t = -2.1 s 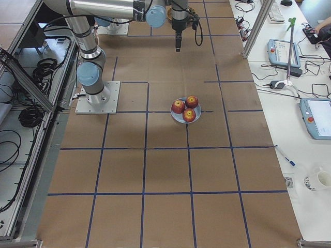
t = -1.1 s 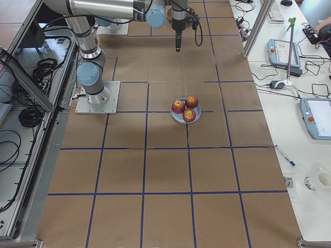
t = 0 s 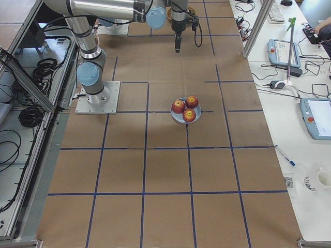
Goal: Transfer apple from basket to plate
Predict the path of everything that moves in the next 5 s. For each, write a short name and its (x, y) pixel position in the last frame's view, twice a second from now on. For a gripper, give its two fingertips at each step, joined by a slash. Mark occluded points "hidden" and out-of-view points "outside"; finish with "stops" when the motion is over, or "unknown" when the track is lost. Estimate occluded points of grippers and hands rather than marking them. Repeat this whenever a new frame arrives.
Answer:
red-yellow apple: hidden hidden hidden hidden hidden hidden hidden hidden (192, 47) (189, 51) (186, 54)
robot's left gripper: outside (184, 3)/(179, 8) (186, 9)/(182, 14) (185, 11)/(181, 16) (183, 16)/(179, 20) (182, 16)/(180, 19) (184, 17)/(182, 21) (188, 34)/(187, 38) (192, 54)/(192, 58) (187, 56)/(187, 61) (185, 54)/(184, 59)

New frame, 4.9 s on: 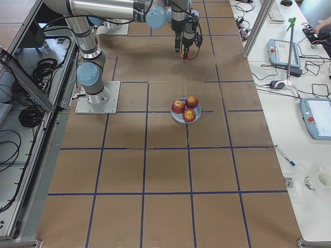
robot's left gripper: (185, 54)/(185, 59) (183, 53)/(183, 58) (183, 50)/(182, 58) (185, 34)/(184, 43) (182, 4)/(179, 10) outside outside outside outside outside outside
robot's right gripper: (178, 42)/(177, 52) (178, 42)/(177, 52) (178, 42)/(177, 52) (178, 42)/(177, 52) (178, 42)/(177, 52) (182, 41)/(182, 52) (188, 35)/(188, 44) (192, 40)/(191, 49) (190, 45)/(189, 53) (186, 50)/(186, 58) (186, 53)/(186, 59)

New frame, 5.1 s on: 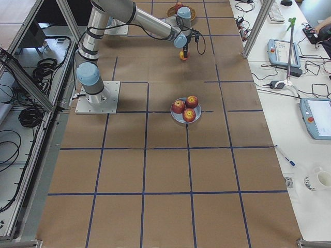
red-yellow apple: (184, 55) (191, 50) (193, 60) (192, 78) (191, 94) (191, 98) (190, 101) (187, 102) stops
robot's right gripper: (186, 53)/(186, 59) (194, 48)/(193, 53) (197, 55)/(198, 61) (194, 78)/(195, 85) (193, 92)/(195, 99) (193, 97)/(195, 103) (192, 98)/(194, 105) (192, 93)/(196, 105) (192, 77)/(195, 89) (183, 51)/(183, 62) (176, 38)/(175, 48)

